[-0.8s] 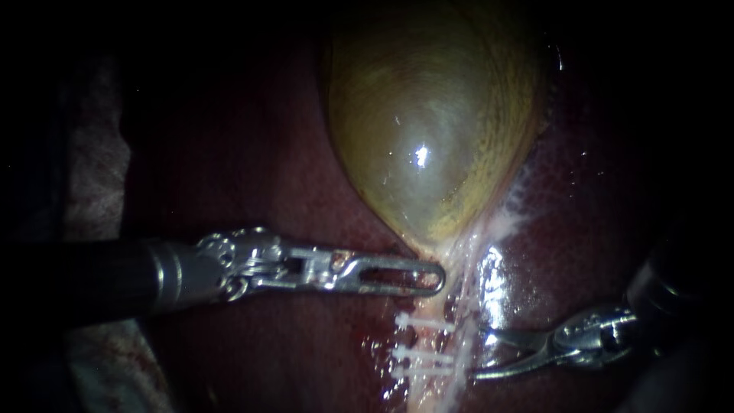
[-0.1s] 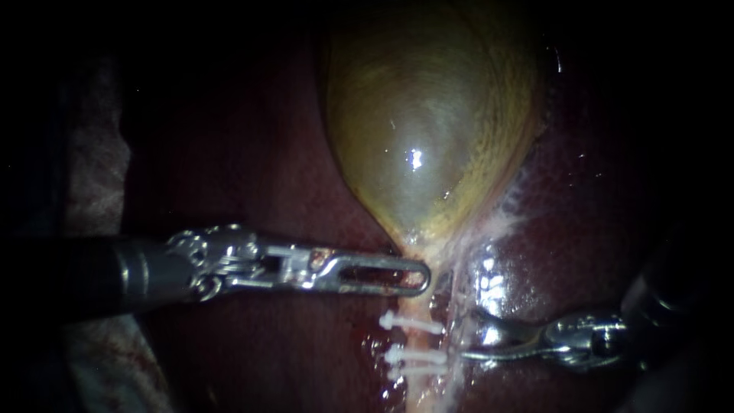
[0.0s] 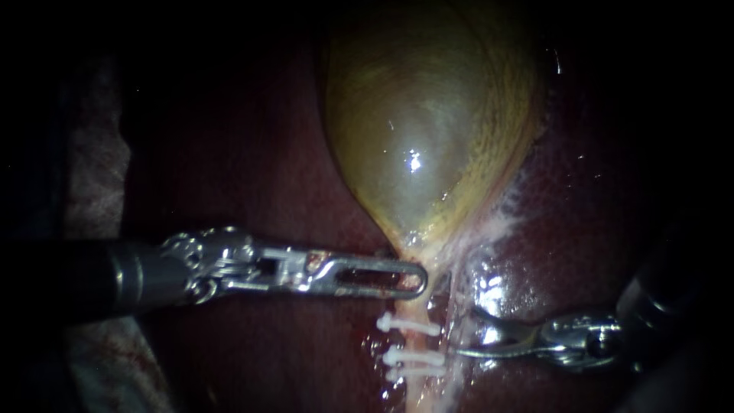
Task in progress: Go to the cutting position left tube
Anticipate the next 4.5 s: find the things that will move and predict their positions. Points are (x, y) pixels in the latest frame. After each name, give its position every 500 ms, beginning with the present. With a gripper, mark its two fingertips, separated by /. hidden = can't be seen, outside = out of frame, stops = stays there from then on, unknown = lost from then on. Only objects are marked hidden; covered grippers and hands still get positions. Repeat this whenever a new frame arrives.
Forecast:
right gripper: (469, 309)/(452, 351) (447, 315)/(430, 354) (432, 328)/(416, 366) (427, 334)/(410, 372) (427, 334)/(409, 372) (420, 332)/(401, 366) (409, 335)/(389, 362) (398, 341)/(376, 359) stops

